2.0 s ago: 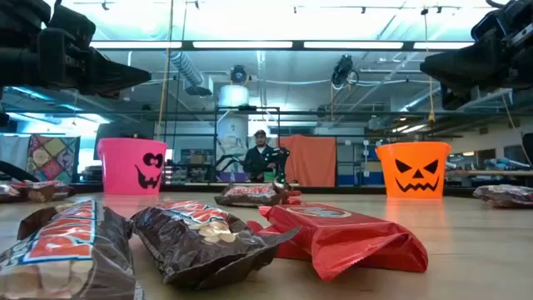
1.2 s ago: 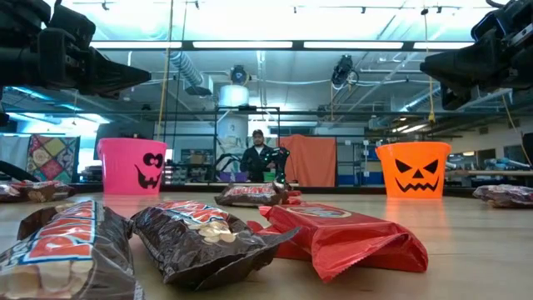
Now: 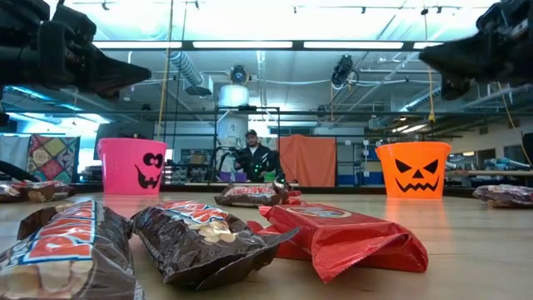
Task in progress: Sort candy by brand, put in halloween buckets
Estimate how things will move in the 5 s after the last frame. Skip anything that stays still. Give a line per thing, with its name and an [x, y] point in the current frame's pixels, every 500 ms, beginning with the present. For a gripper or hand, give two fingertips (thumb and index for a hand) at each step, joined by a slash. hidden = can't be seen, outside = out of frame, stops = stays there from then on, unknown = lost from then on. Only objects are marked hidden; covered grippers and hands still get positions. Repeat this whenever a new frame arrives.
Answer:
brown candy bar: [275, 187] [275, 187] [275, 187] [275, 187] [275, 187] [275, 187] [275, 187] [275, 187] [272, 178] [236, 150] [193, 131]
robot's left gripper: [151, 76]/[150, 75] [153, 77]/[153, 75] [154, 106]/[153, 103] [182, 104]/[182, 102] [231, 136]/[232, 136] [259, 166]/[264, 168] [255, 188]/[259, 191] [257, 188]/[259, 189] [252, 182]/[252, 182] [214, 141]/[214, 141] [174, 119]/[174, 119]
robot's right gripper: [423, 49]/[418, 54] [410, 57]/[409, 62] [393, 95]/[393, 101] [368, 87]/[368, 92] [324, 117]/[327, 121] [322, 150]/[327, 152] [320, 151]/[325, 152] [321, 155]/[325, 157] [318, 150]/[322, 152] [316, 131]/[317, 131] [317, 132]/[318, 133]

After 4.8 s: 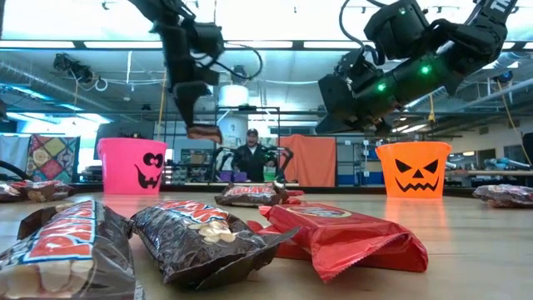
brown candy bar: [204, 133] [176, 129] [152, 131] hidden hidden hidden hidden hidden hidden hidden hidden
robot's left gripper: [187, 125]/[187, 125] [157, 124]/[157, 124] [136, 123]/[136, 123] [120, 128]/[123, 131] [128, 125]/[132, 132] [150, 127]/[152, 132] [188, 119]/[187, 116] [230, 148]/[231, 143] [250, 185]/[251, 182] [254, 199]/[255, 196] [253, 198]/[253, 198]
robot's right gripper: [317, 132]/[317, 132] [317, 133]/[317, 133] [315, 133]/[316, 133] [308, 133]/[309, 134] [323, 146]/[327, 146] [309, 153]/[312, 155] [279, 119]/[282, 121] [309, 163]/[312, 163] [306, 154]/[309, 154] [305, 158]/[308, 158] [306, 158]/[309, 158]

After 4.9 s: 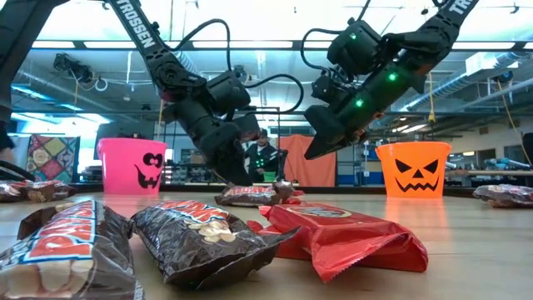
brown PayDay bar: [271, 188] [266, 188] [261, 188] [257, 188] [259, 186] [261, 185] [261, 186] [261, 187] [260, 187] [260, 187] [252, 179]
robot's left gripper: [254, 198]/[254, 197] [247, 181]/[247, 181] [222, 140]/[222, 140] [254, 169]/[254, 168] [260, 196]/[261, 192] [251, 200]/[252, 199] [241, 173]/[241, 173] [247, 189]/[245, 186] [247, 196]/[241, 195] [247, 201]/[244, 203] [237, 188]/[236, 188]

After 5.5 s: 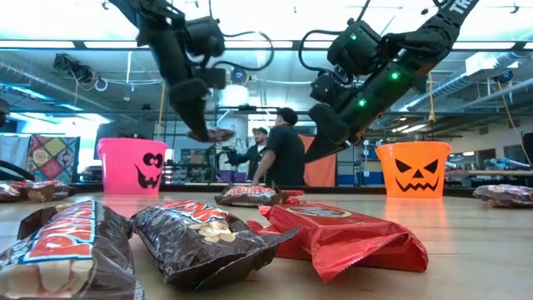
brown PayDay bar: [211, 135] [181, 119] hidden hidden hidden hidden hidden hidden hidden hidden hidden
brown PayDay bar: [45, 192] [45, 192] [45, 192] [45, 192] [45, 192] [45, 192] [45, 192] [45, 192] [48, 192] [57, 193] [70, 187]
hand on the right: outside outside outside [273, 178]/[270, 183] [259, 180]/[256, 185] [242, 183]/[239, 186] outside outside outside outside outside
robot's left gripper: [204, 140]/[204, 140] [171, 124]/[173, 126] [146, 124]/[149, 127] [128, 122]/[133, 127] [124, 118]/[132, 124] [119, 117]/[129, 116] [76, 154]/[87, 151] [45, 177]/[57, 180] [48, 191]/[58, 198] [72, 198]/[79, 204] [79, 197]/[83, 201]

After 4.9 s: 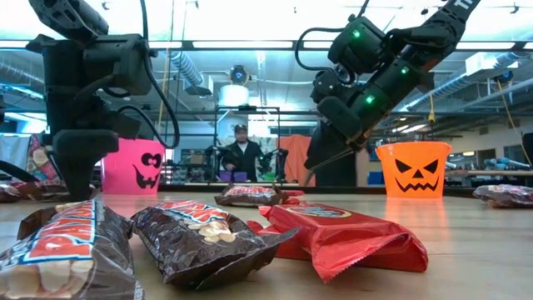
brown PayDay bar: [62, 193] [98, 165] [135, 131] [151, 118] [157, 120] [153, 136] hidden hidden hidden hidden hidden
hand on the left: outside outside outside outside outside [261, 136]/[264, 141] [256, 116]/[258, 118] [251, 97]/[252, 95] [246, 83]/[247, 78] [244, 94]/[243, 91] [230, 191]/[223, 194]
hand on the right: outside outside outside outside outside [282, 134]/[277, 143] [272, 115]/[268, 120] [261, 97]/[258, 96] [252, 82]/[250, 77] outside outside
robot's left gripper: [78, 199]/[82, 204] [107, 171]/[110, 175] [147, 133]/[150, 135] [170, 121]/[174, 122] [172, 119]/[178, 119] [167, 138]/[174, 139] [165, 139]/[172, 140] [161, 147]/[168, 148] [149, 156]/[156, 158] [147, 156]/[156, 157] [147, 144]/[158, 145]
robot's right gripper: [306, 167]/[308, 168] [306, 167]/[308, 167] [308, 168]/[309, 168] [309, 170]/[311, 170] [310, 169]/[311, 169] [310, 169]/[312, 169] [310, 169]/[312, 169] [310, 169]/[312, 169] [307, 166]/[309, 166] [305, 163]/[307, 163] [300, 157]/[302, 158]

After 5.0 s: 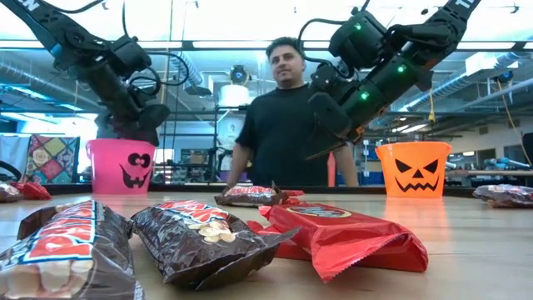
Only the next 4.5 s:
brown PayDay bar: [5, 193] [5, 193] [5, 193] [5, 193] [7, 193] [21, 193] [58, 192] [66, 192] [66, 192] [96, 185]
red KitKat bar: [28, 191] [28, 191] [28, 191] [28, 191] [29, 191] [34, 191] [44, 191] stops
robot's left gripper: [147, 144]/[158, 145] [150, 116]/[161, 114] [163, 105]/[167, 93] [84, 155]/[78, 140] outside [17, 187]/[10, 196] [102, 166]/[101, 170] [93, 170]/[93, 176] [70, 197]/[67, 206] [82, 199]/[82, 201]
robot's right gripper: [300, 157]/[302, 158] [300, 158]/[303, 159] [299, 155]/[301, 155] [297, 149]/[299, 148] [292, 140]/[294, 140] [292, 141]/[294, 140] [293, 143]/[296, 143] [299, 151]/[301, 150] stops

